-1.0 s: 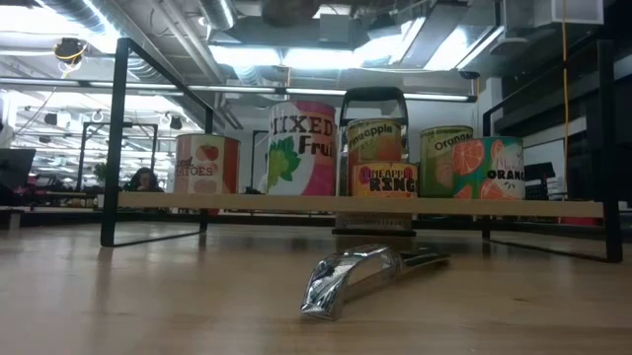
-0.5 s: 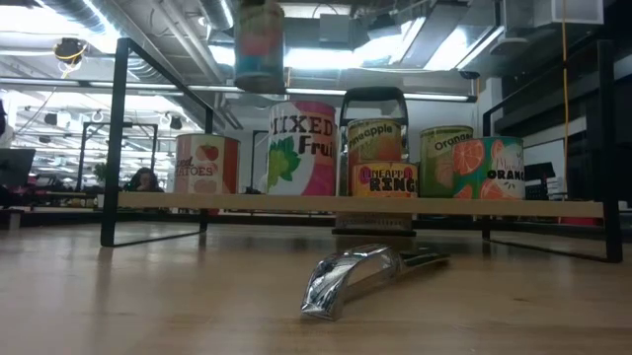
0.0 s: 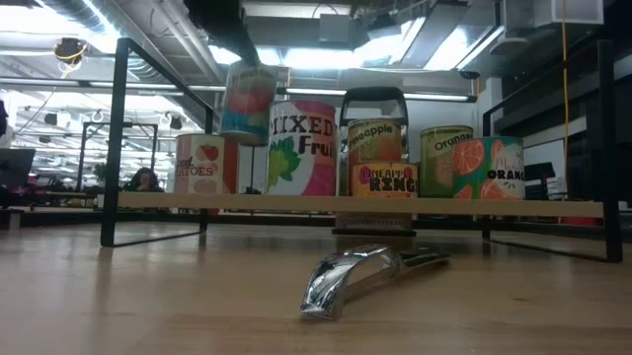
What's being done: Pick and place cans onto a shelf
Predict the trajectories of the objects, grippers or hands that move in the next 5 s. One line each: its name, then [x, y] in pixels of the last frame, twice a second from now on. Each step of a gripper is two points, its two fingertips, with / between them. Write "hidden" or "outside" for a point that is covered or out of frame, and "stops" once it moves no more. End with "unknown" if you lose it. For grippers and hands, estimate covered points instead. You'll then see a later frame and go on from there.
green tomatoes can: [248, 104] [249, 135] [249, 153] [247, 158] stops
robot's left gripper: [258, 60]/[258, 60] [261, 92]/[261, 92] [253, 119]/[253, 119] [253, 120]/[253, 119] [254, 120]/[253, 118] [305, 58]/[306, 54] outside outside outside [153, 32]/[148, 28] [165, 66]/[163, 65]
robot's right gripper: outside outside outside outside outside outside outside outside outside outside [531, 1]/[526, 4]

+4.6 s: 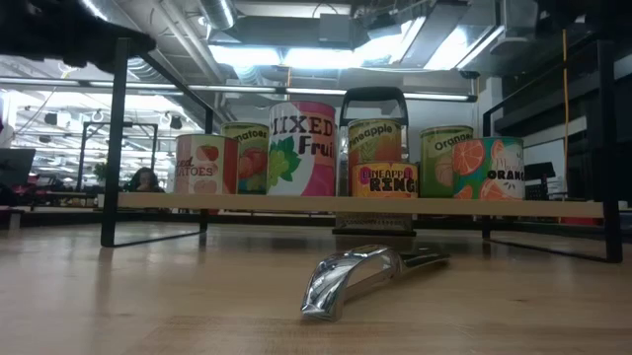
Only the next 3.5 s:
robot's left gripper: [155, 40]/[150, 37] [168, 67]/[165, 65] [170, 86]/[166, 84] stops
robot's right gripper: outside [529, 7]/[525, 9] [527, 31]/[522, 34] [509, 77]/[505, 78] [497, 86]/[494, 88] [496, 78]/[493, 80] [496, 75]/[493, 76] [497, 73]/[494, 75]

